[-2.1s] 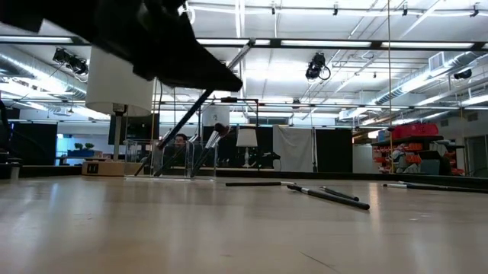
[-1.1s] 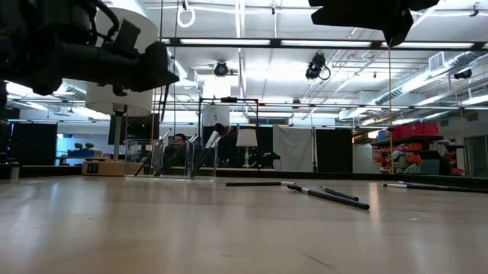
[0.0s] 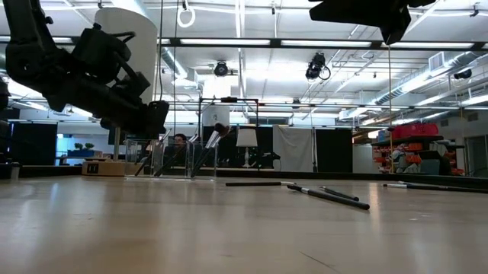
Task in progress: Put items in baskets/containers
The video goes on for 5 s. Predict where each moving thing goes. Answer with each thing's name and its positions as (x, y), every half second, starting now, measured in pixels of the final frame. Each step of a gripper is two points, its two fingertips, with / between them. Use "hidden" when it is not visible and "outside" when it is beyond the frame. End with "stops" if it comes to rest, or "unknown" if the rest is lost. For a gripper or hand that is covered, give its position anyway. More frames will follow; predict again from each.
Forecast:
slim black makeup brush: (152, 140) (150, 149) (150, 153) stops
black makeup brush with wide head: (328, 196) (328, 196) (328, 196) (328, 196) (328, 196) (328, 196) (320, 196) (322, 199) (324, 198) (326, 197) (335, 168)
black makeup brush with small tip: (339, 194) (339, 194) (339, 194) (339, 194) (339, 194) (339, 194) (339, 194) (339, 194) (344, 193) (349, 192) (354, 190)
robot's left gripper: (163, 131)/(165, 131) (163, 132)/(168, 132) (176, 97)/(182, 96) (203, 66)/(207, 65) (181, 114)/(184, 112) (185, 140)/(189, 140) (187, 138)/(191, 138) stops
robot's right gripper: outside/(311, 15) outside/(310, 15) (307, 0)/(310, 17) (303, 17)/(306, 33) (287, 89)/(293, 102) (286, 130)/(299, 139) (287, 190)/(300, 190) (286, 183)/(291, 181) (281, 175)/(291, 175) (292, 213)/(295, 210) (292, 202)/(292, 202)

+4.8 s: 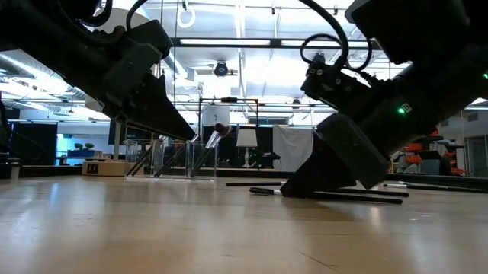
black makeup brush with wide head: (326, 196) (348, 126) (369, 57) hidden hidden hidden hidden (246, 30) (257, 36) (267, 42) (275, 44)
robot's left gripper: (188, 137)/(192, 136) (193, 129)/(195, 128) (205, 28)/(194, 16) outside outside outside outside (260, 64)/(260, 63) (266, 59)/(266, 57) (256, 70)/(253, 62) (244, 25)/(232, 5)
robot's right gripper: (293, 213)/(293, 212) (291, 161)/(292, 161) (271, 33)/(271, 34) outside outside outside outside outside/(263, 7) (245, 1)/(246, 9) (252, 8)/(252, 8) outside

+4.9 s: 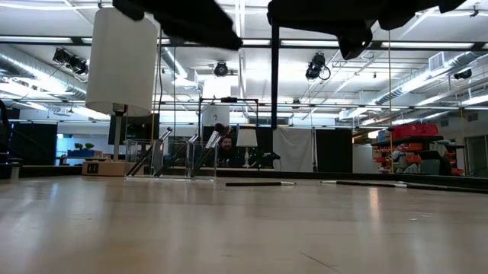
black makeup brush with wide head: (275, 47) (276, 31) (276, 15) (274, 4) (266, 12) (244, 34) (219, 60) (194, 86) (182, 108) (173, 129) (176, 145)
robot's left gripper: (237, 45)/(224, 28) outside (275, 4)/outside outside outside (240, 64)/(240, 63) (193, 82)/(193, 82) (198, 86)/(199, 86) (186, 115)/(187, 114) (179, 124)/(180, 124) (178, 143)/(179, 143)
robot's right gripper: (270, 17)/(270, 17) outside outside outside outside outside outside outside outside outside/(304, 8) outside/(304, 8)

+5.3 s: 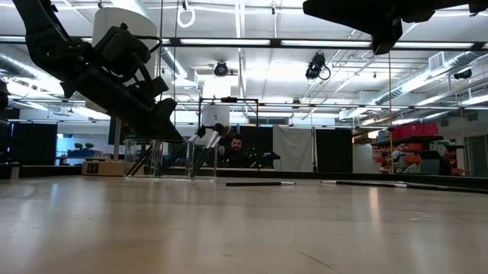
black makeup brush with silver ferrule: (437, 189) (437, 189) (437, 189) (437, 189) (437, 189) (437, 189) (437, 189) (434, 189) (419, 188) (406, 187) (399, 186)
robot's left gripper: (177, 142)/(182, 142) (195, 98)/(201, 96) (195, 36)/(195, 31) (177, 71)/(176, 69) (226, 81)/(227, 78) stops
robot's right gripper: outside/(304, 8) outside/(304, 9) (315, 14)/(313, 28) outside (422, 155)/(418, 154) (349, 156)/(355, 155) (340, 179)/(345, 175) (344, 196)/(345, 195) (342, 192)/(342, 192) (340, 191)/(341, 191) (344, 190)/(346, 189)

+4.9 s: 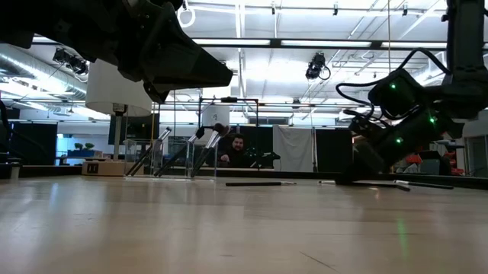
black makeup brush with small tip: (358, 184) (358, 184) (358, 184) (358, 184) (358, 184) (339, 159) (284, 43) hidden hidden hidden hidden
black makeup brush with silver ferrule: (399, 186) (399, 186) (399, 186) (403, 187) (422, 188) (446, 189) stops
robot's left gripper: (230, 81)/(231, 78) (230, 81)/(231, 78) (230, 81)/(230, 78) (230, 81)/(230, 78) (230, 81)/(231, 78) (231, 81)/(231, 78) (238, 75)/(238, 70) outside outside outside outside
robot's right gripper: (342, 189)/(344, 189) (342, 187)/(344, 186) (336, 185)/(340, 184) (337, 194)/(339, 194) (335, 192)/(335, 192) (313, 155)/(313, 155) (254, 44)/(254, 45) outside outside outside outside

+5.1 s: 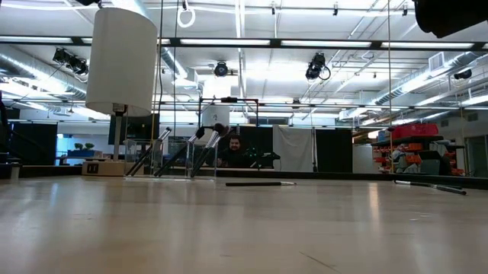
black makeup brush with small tip: hidden hidden hidden hidden hidden hidden hidden hidden (325, 152) (311, 200) (311, 207)
robot's left gripper: outside outside outside outside outside outside outside outside outside outside (273, 141)/(265, 139)
robot's right gripper: outside outside outside outside outside outside outside outside outside outside (362, 47)/(362, 47)

